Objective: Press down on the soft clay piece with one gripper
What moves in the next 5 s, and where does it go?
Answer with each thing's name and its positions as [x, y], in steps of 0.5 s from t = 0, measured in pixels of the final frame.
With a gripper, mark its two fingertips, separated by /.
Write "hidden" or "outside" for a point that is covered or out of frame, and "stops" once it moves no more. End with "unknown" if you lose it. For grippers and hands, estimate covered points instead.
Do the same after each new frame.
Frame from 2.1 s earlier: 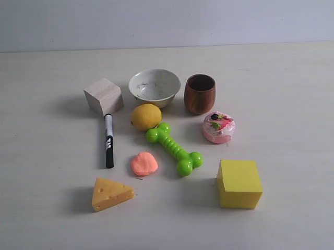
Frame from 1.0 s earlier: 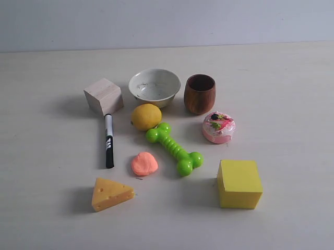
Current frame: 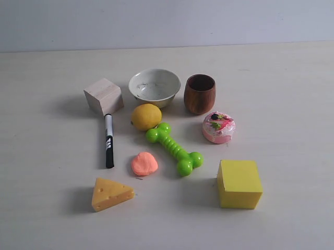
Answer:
robot's right gripper: outside outside outside outside outside [126, 63]/[127, 63] [118, 59]/[118, 59] [167, 101]/[167, 100] [155, 101]/[155, 101] [145, 118]/[145, 118] [150, 118]/[150, 118]

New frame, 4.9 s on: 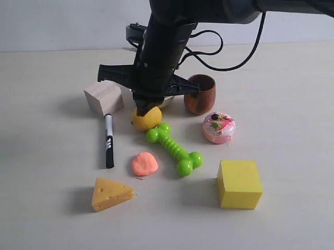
robot's right gripper: [141, 113]/[142, 113] [143, 147]/[144, 147] [143, 164]/[144, 164] [137, 159]/[138, 159] [143, 158]/[143, 158] [146, 154]/[146, 154] [143, 161]/[143, 161] [140, 161]/[140, 161] [142, 164]/[142, 164] stops

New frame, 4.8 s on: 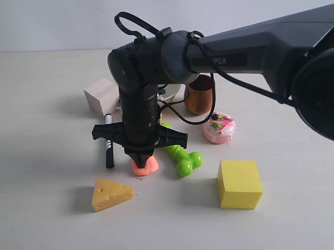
robot's right gripper: [142, 166]/[142, 166] [142, 167]/[142, 167] [142, 167]/[142, 167] [141, 169]/[142, 169] [141, 169]/[141, 169] [141, 169]/[141, 169] [141, 167]/[141, 167] [132, 164]/[146, 165] [136, 159]/[145, 160] [140, 160]/[140, 160] [141, 164]/[142, 164]

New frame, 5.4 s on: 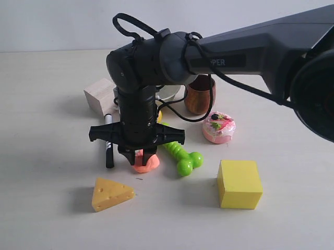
robot's right gripper: [133, 162]/[146, 163] [128, 157]/[148, 158] [137, 159]/[138, 159] [138, 165]/[139, 165] [131, 147]/[139, 147] [140, 143]/[144, 143] [149, 89]/[149, 89] [174, 67]/[175, 67] [183, 31]/[184, 31] [287, 14]/[287, 14] outside

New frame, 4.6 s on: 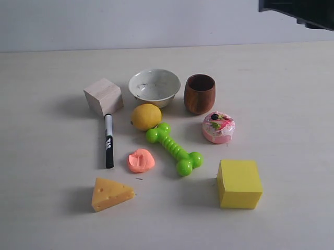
robot's right gripper: [305, 17]/[305, 17] outside outside outside outside outside outside stops

